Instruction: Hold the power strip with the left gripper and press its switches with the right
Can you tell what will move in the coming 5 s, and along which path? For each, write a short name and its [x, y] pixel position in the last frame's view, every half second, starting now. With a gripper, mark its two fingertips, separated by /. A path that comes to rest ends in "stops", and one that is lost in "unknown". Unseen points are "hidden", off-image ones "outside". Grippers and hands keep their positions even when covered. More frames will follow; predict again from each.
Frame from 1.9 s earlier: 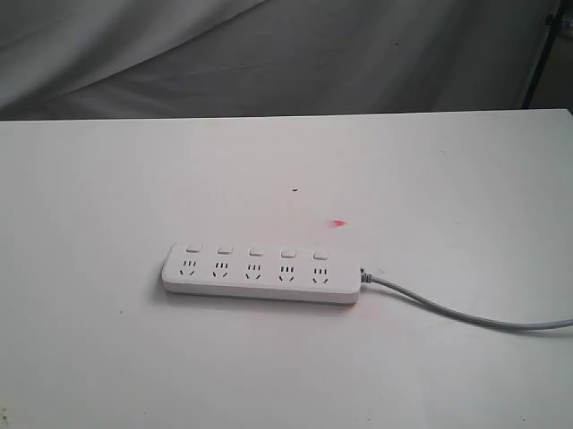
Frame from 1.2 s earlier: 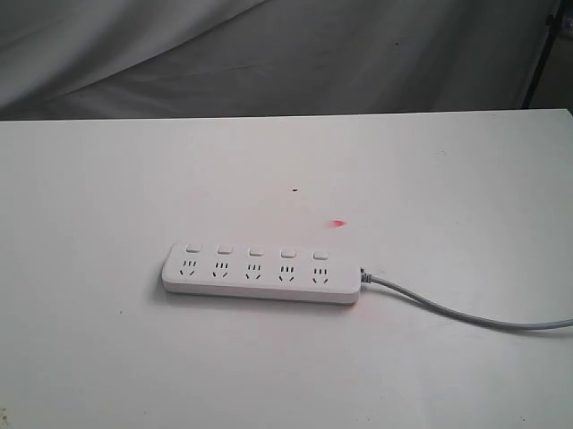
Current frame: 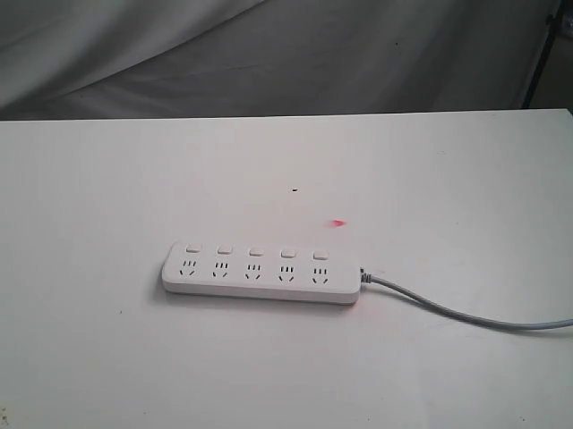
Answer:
left gripper: outside [30, 128]/[32, 122] [108, 192]/[110, 184] [135, 223]/[139, 206] [162, 253]/[180, 198] [168, 266]/[183, 207] [173, 279]/[186, 216] [180, 287]/[190, 226] [183, 296]/[194, 237] [180, 298]/[190, 241] [179, 297]/[188, 243]

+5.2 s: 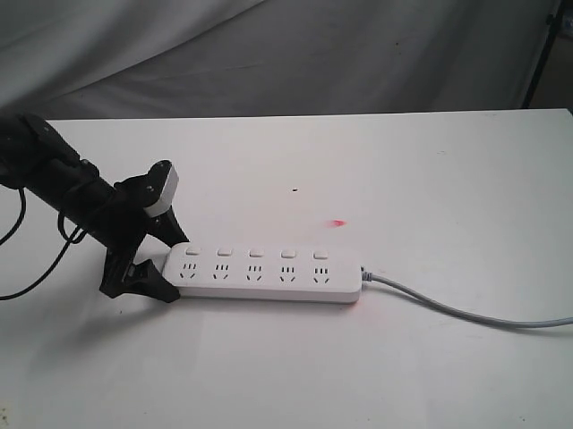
right gripper: outside outside outside outside outside outside outside outside [237, 192]/[232, 184] [221, 200]/[216, 194] [215, 215]/[211, 209]

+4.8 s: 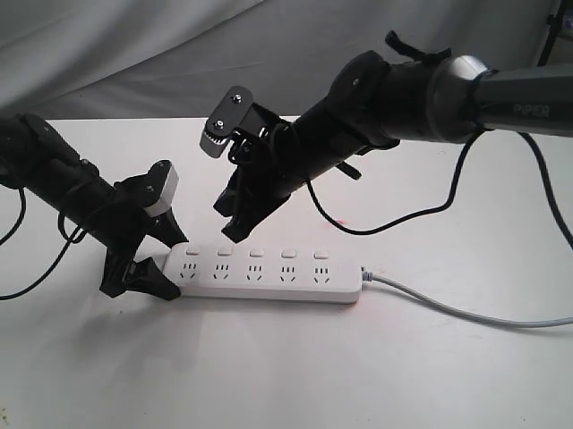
right gripper: [219, 213]/[215, 206] [209, 219]/[205, 213] [191, 229]/[187, 223] [184, 238]/[181, 232] [185, 241]/[183, 236] [184, 245]/[181, 240] [184, 247]/[180, 242] [185, 247]/[181, 241] [187, 245]/[184, 240] [190, 243]/[186, 238] [181, 248]/[178, 244]

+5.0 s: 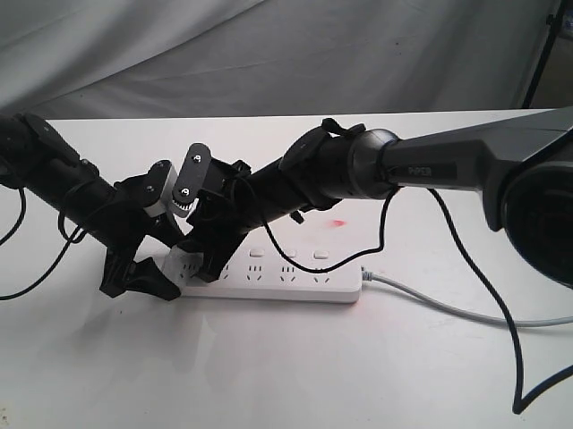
right gripper: [181, 248]/[177, 244] [182, 247]/[178, 242] [182, 247]/[178, 243] [182, 248]/[178, 243] [183, 248]/[180, 243] [182, 233]/[179, 227] [194, 220]/[190, 215] [214, 237]/[211, 233] [218, 247]/[214, 242] stops

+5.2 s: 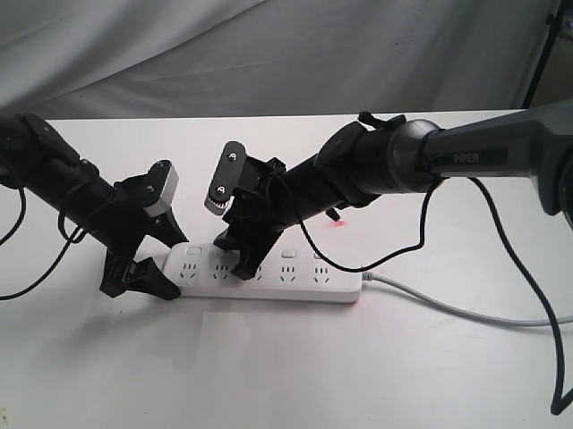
right gripper: [218, 247]/[214, 242] [222, 248]/[218, 243] [218, 248]/[214, 243] [218, 249]/[214, 244] [230, 250]/[226, 245] [242, 251]/[238, 245] [249, 251]/[245, 246] [248, 250]/[245, 245] [248, 249]/[244, 245] [247, 249]/[244, 245] [251, 229]/[247, 223]

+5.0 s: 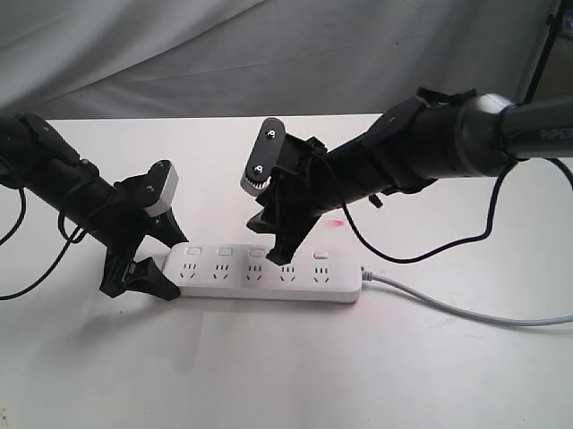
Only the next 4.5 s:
right gripper: [251, 229]/[247, 223] [268, 235]/[265, 230] [286, 240]/[282, 236] [285, 243]/[281, 239] [283, 246]/[279, 241] [282, 248]/[278, 243] stops

